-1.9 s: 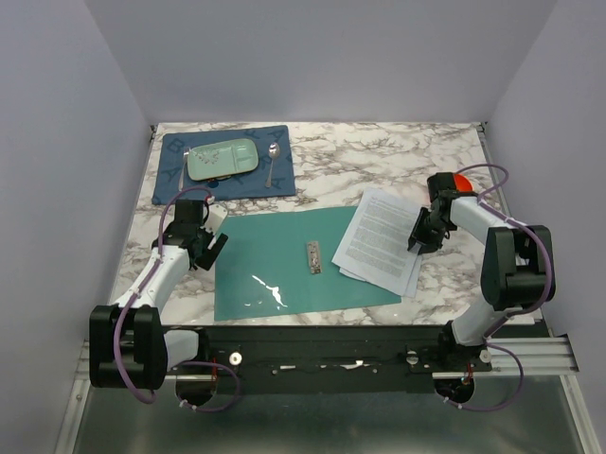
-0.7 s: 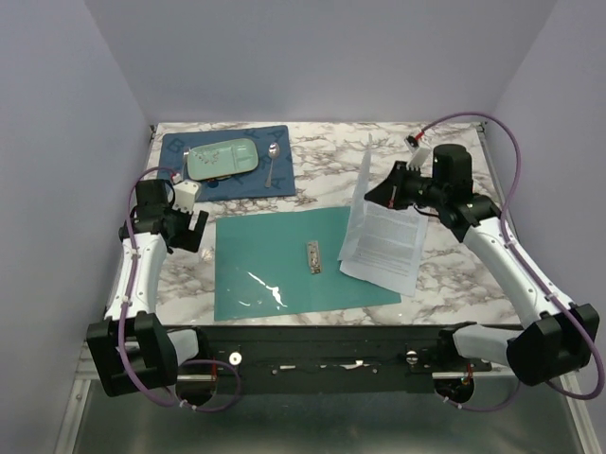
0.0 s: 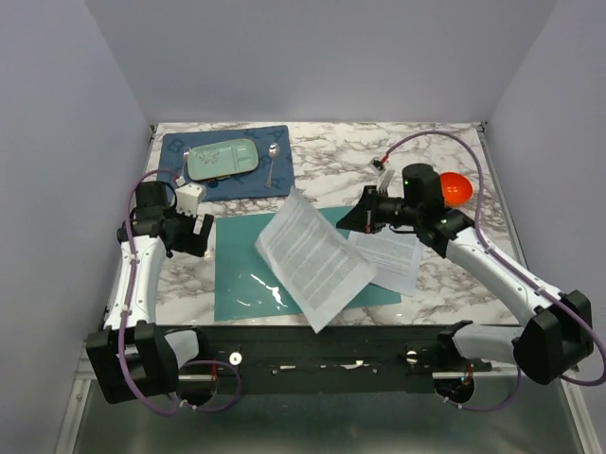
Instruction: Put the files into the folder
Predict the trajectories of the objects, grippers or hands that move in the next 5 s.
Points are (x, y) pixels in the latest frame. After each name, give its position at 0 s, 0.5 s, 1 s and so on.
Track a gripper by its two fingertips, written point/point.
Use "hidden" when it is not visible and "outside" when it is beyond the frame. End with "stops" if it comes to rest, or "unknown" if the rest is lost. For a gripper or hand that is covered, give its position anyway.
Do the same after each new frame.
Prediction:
printed paper sheet: (312, 258) (246, 327) (246, 327) (246, 327) (247, 325) (246, 323) (271, 251) (302, 228) (311, 227) (299, 231) (292, 233)
robot's left gripper: (176, 237)/(206, 247) (217, 239)/(242, 258) (201, 250)/(225, 272) (198, 268)/(221, 290) (200, 269)/(221, 292) (198, 264)/(220, 287) (157, 223)/(188, 238) (174, 241)/(202, 253) (179, 246)/(207, 258) (182, 249)/(209, 262) (182, 252)/(209, 265)
robot's right gripper: (337, 225)/(337, 225) (330, 255)/(332, 255) (281, 272)/(288, 266) (268, 285)/(273, 281) (262, 294)/(266, 290) (261, 299)/(261, 299) (284, 236)/(284, 236) (318, 219)/(318, 219) (324, 215)/(324, 215) (314, 223)/(314, 223) (307, 224)/(307, 224)

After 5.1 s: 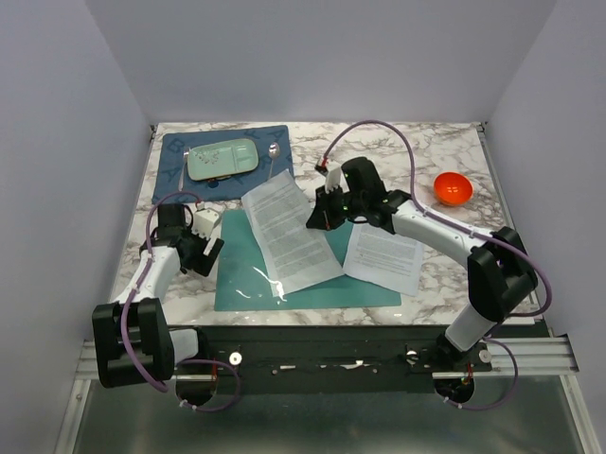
printed paper sheet: (291, 234) (282, 235) (273, 237) (260, 246) (263, 247) (259, 253) (257, 256) stops
robot's left gripper: (181, 253)/(209, 266) (181, 253)/(208, 267) (181, 255)/(208, 269) (181, 254)/(208, 269) (181, 254)/(208, 269) (180, 254)/(207, 269) (180, 254)/(207, 269) (182, 256)/(208, 271) (181, 253)/(208, 268) (174, 225)/(203, 240) (244, 220)/(264, 238)
robot's right gripper: (306, 226)/(306, 226) (299, 236)/(299, 236) (292, 232)/(292, 232) (281, 241)/(281, 241) (287, 243)/(287, 243) (285, 249)/(285, 249) (282, 254)/(282, 254) (277, 251)/(277, 251) (278, 257)/(284, 257) (274, 246)/(300, 248) (323, 247)/(323, 247)

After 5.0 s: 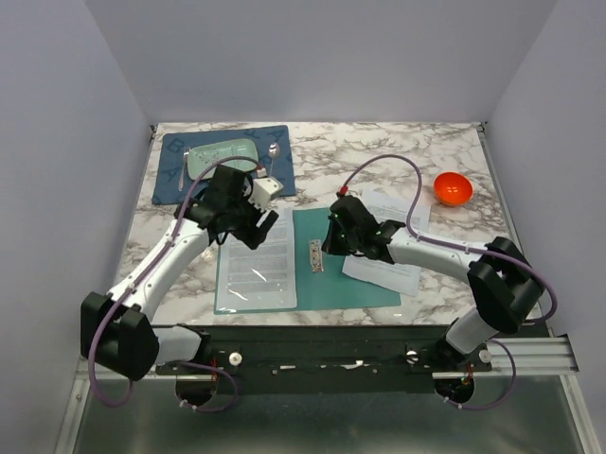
robot's left gripper: (244, 221)/(264, 238) (288, 237)/(296, 243) (302, 243)/(306, 246) (306, 245)/(310, 248) (297, 237)/(314, 253) (300, 259)/(307, 265) (305, 262)/(311, 266) (307, 263)/(312, 266) (306, 263)/(310, 266) (307, 262)/(311, 266) (312, 245)/(316, 248)
robot's right gripper: (323, 247)/(323, 247) (323, 264)/(323, 264) stops

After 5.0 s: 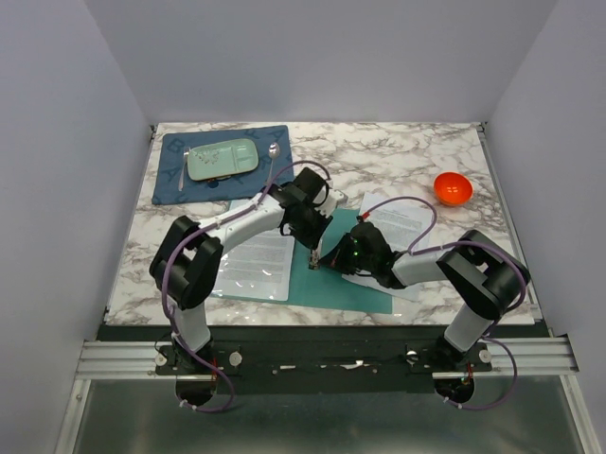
printed paper sheet: (388, 246) (388, 246) (387, 246) (383, 245) (383, 245) (383, 245) (383, 245) (383, 245) (382, 245) (377, 246) (366, 248)
robot's left gripper: (312, 244)/(316, 248) (276, 229)/(281, 232) (265, 241)/(270, 244) (264, 245)/(269, 248) (261, 246)/(266, 250) (259, 244)/(263, 248) (257, 238)/(263, 243) stops
robot's right gripper: (321, 263)/(321, 263) (324, 264)/(324, 264) (311, 266)/(311, 266) (296, 253)/(296, 253) (302, 225)/(302, 225) (305, 209)/(323, 214) (383, 224)/(410, 238) (427, 236)/(448, 249) (419, 236)/(430, 243) (417, 239)/(417, 239) (403, 239)/(403, 239)

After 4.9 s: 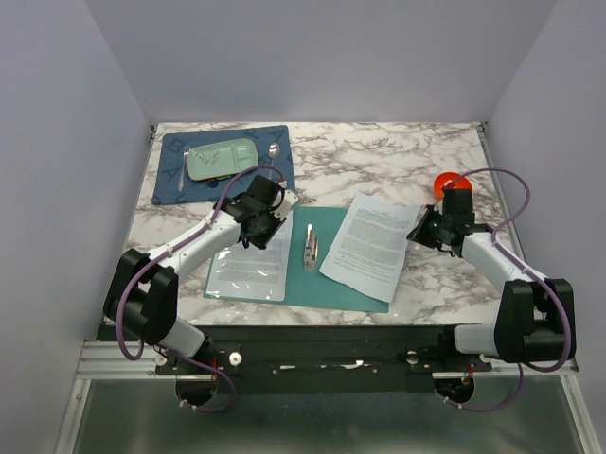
printed paper sheet: (370, 247) (351, 253) (347, 252) (345, 252) (345, 253) (346, 253) (350, 258) stops
robot's right gripper: (408, 237)/(408, 237) (390, 244)/(390, 244) (383, 238)/(383, 238) (372, 238)/(372, 238) (369, 238)/(380, 238) (379, 252)/(379, 252) (385, 254)/(385, 254) (378, 253)/(378, 253) (381, 253)/(381, 253) (383, 257)/(383, 257) (377, 253)/(377, 253)

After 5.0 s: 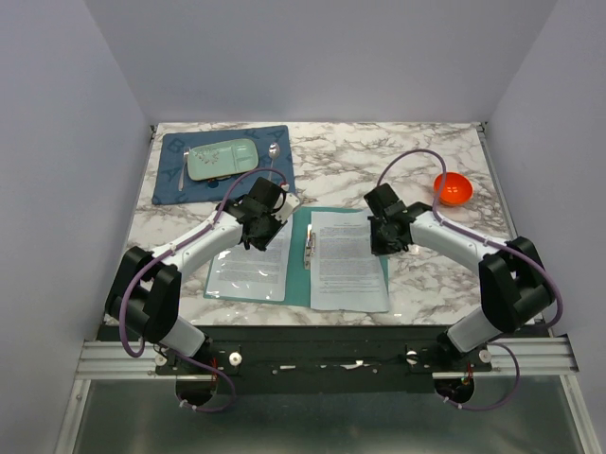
robot's right gripper: (377, 253)/(377, 253) (379, 253)/(379, 253) (377, 253)/(377, 253) (374, 257)/(374, 257) (379, 253)/(379, 253) (377, 250)/(377, 250) (366, 249)/(391, 251) (343, 228)/(366, 229) (301, 218)/(316, 221) (293, 214)/(306, 221) (295, 211)/(306, 219)

